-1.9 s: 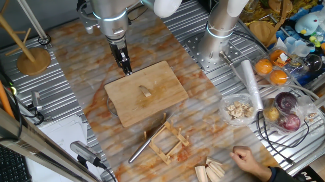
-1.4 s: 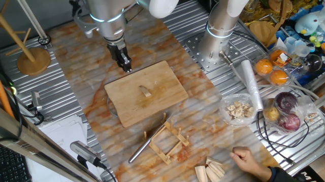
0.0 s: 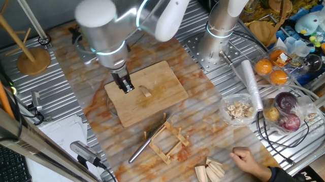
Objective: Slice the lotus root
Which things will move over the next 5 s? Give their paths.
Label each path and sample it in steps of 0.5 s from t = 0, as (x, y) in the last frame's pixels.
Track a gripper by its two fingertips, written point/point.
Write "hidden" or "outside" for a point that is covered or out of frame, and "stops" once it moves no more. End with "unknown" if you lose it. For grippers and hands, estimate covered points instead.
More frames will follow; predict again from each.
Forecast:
gripper: (127, 90)/(127, 90) (127, 91)/(127, 91) (127, 91)/(127, 91) (136, 110)/(136, 110) (148, 128)/(148, 128) (154, 129)/(147, 125) (153, 130)/(147, 126) (152, 129)/(148, 127) (155, 132)/(151, 130) (161, 136)/(153, 131) (163, 137)/(155, 132)

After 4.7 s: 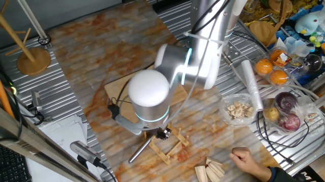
gripper: (161, 136)/(153, 131) (164, 137)/(156, 132) (163, 136)/(155, 131) (161, 133)/(157, 131) (161, 133)/(157, 131) (160, 131)/(159, 130) (159, 131)/(158, 131) (159, 132)/(158, 131) (159, 132)/(158, 131) (158, 131)/(158, 130) (155, 125)/(155, 125)

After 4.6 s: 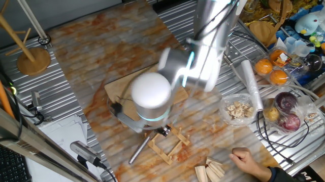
steel kitchen knife: (151, 136) (149, 131) (146, 125) (142, 120) (138, 115) (137, 114) (137, 108) (135, 97) (135, 90) stops
gripper: (157, 128)/(157, 128) (155, 125)/(155, 125) (153, 119)/(153, 119) (146, 113)/(146, 112) (146, 112)/(146, 112) (146, 114)/(146, 114) (146, 114)/(145, 113) (143, 96)/(143, 96) (142, 85)/(141, 85) stops

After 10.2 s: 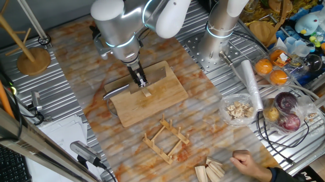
steel kitchen knife: (136, 85) (136, 85) (136, 86) (137, 86) (140, 85) (142, 85) (143, 85) (144, 86) (144, 86) (144, 87) (144, 90)
gripper: (143, 85)/(143, 85) (143, 86)/(143, 86) (143, 87)/(143, 87) (143, 87)/(143, 86) (148, 88)/(147, 88) (149, 87)/(149, 87) (150, 87)/(149, 87) (150, 87)/(150, 87) (151, 88)/(150, 88) (151, 89)/(151, 88) (150, 91)/(150, 91)

